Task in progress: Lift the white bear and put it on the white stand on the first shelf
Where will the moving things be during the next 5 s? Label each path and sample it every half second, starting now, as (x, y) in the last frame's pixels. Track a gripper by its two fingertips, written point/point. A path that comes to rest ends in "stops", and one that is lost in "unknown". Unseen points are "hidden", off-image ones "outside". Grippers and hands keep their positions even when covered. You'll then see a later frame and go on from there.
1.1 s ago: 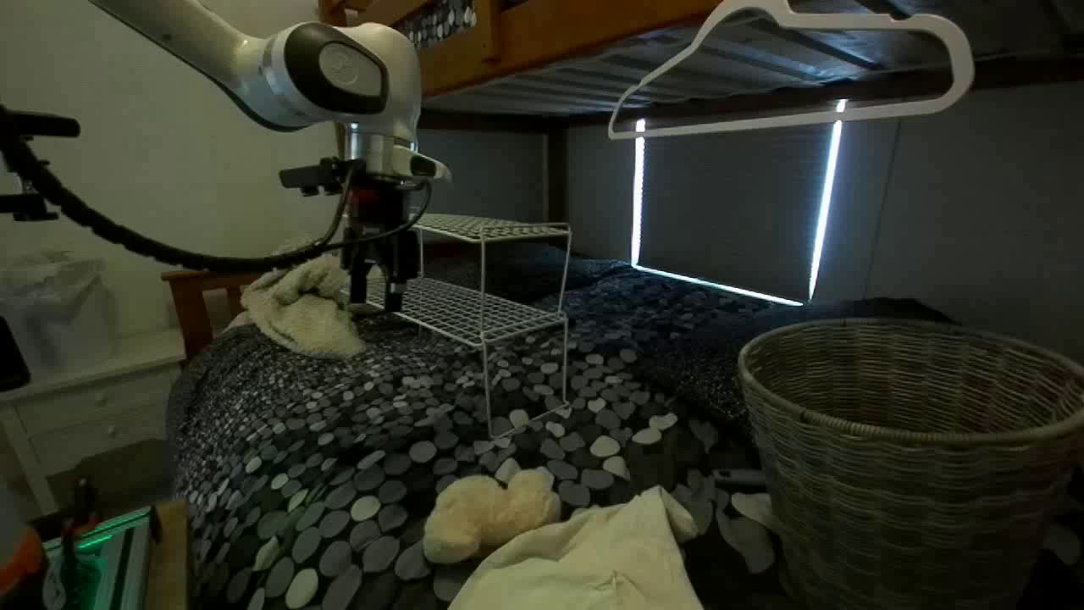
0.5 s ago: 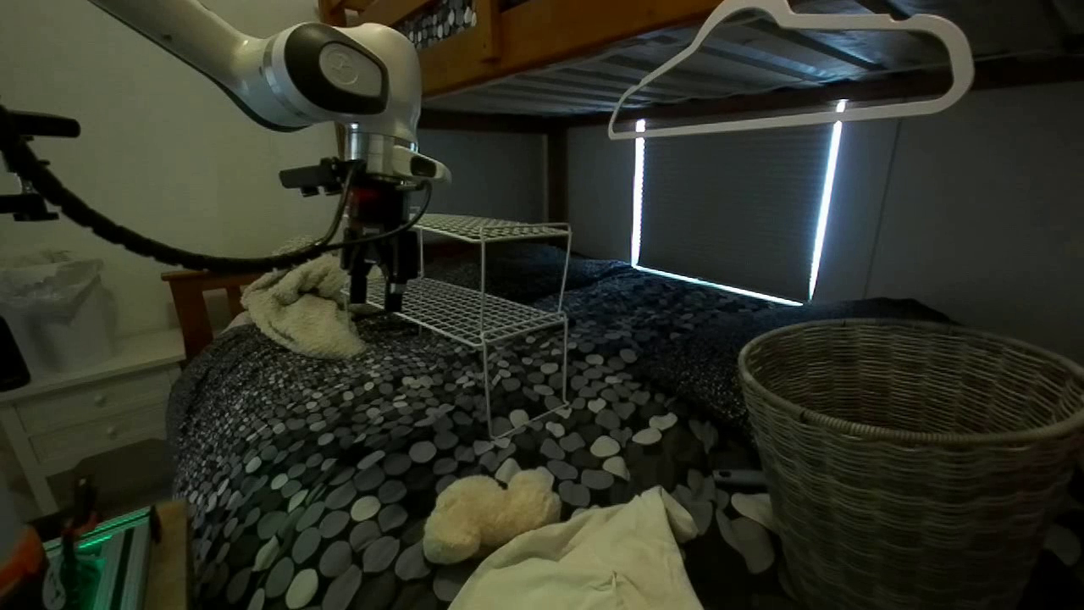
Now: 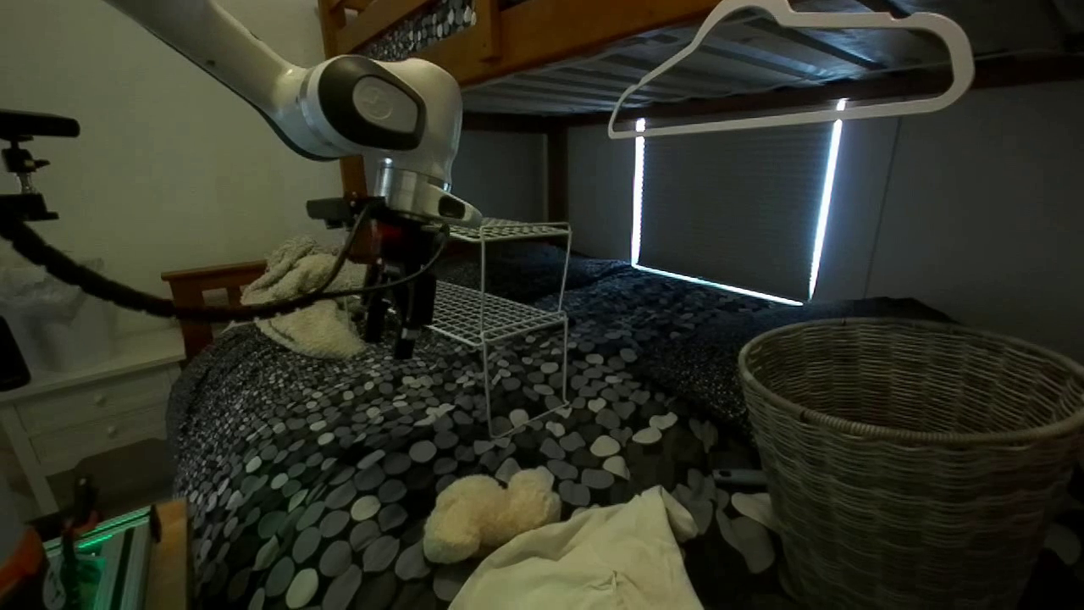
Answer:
white plush bear: (490, 513) (490, 513) (490, 513) (490, 513) (490, 514) (502, 485) (519, 370) (502, 222) (467, 155) (453, 143) (423, 127)
gripper: (404, 357)/(374, 343) (449, 454)/(427, 422) (478, 493)/(460, 456) (499, 516)/(484, 476) (498, 531)/(491, 504) (508, 501)/(506, 494) (526, 369)/(523, 366) (506, 196)/(503, 194) (477, 156)/(473, 154) (467, 146)/(462, 144) (431, 120)/(426, 120)

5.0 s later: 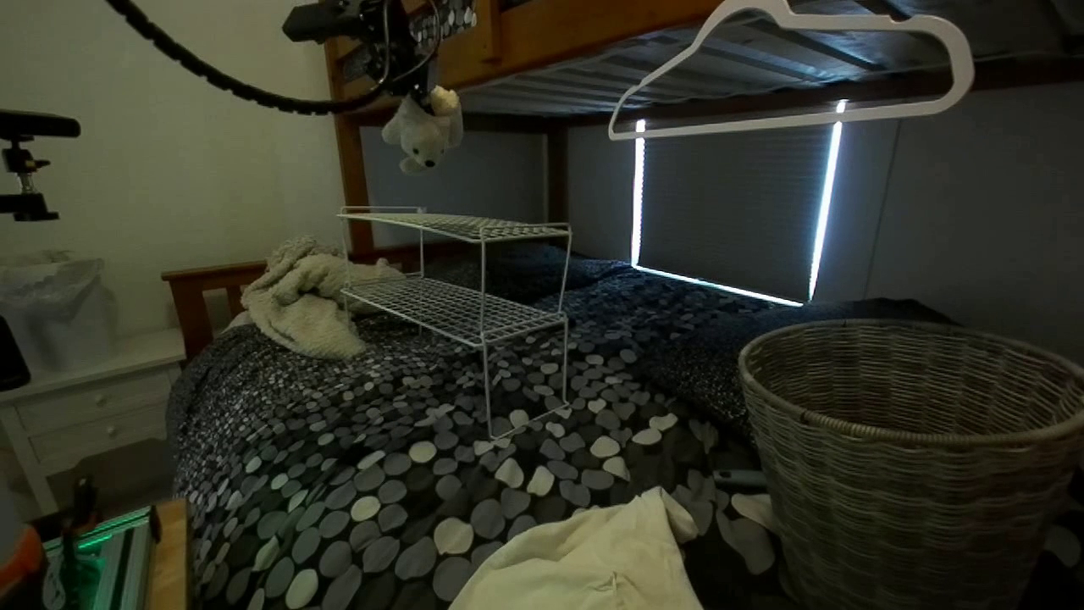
white plush bear: (423, 127) (425, 143) (434, 158) (443, 174) (437, 187) (441, 193) (449, 207) stops
gripper: (431, 120)/(426, 120) (432, 133)/(427, 135) (438, 144)/(434, 149) (442, 161)/(438, 166) (435, 174)/(432, 179) (437, 178)/(432, 188) (439, 169)/(420, 201) (452, 173)/(422, 209) (456, 195)/(422, 222) (434, 169)/(399, 194) (438, 132)/(395, 151)

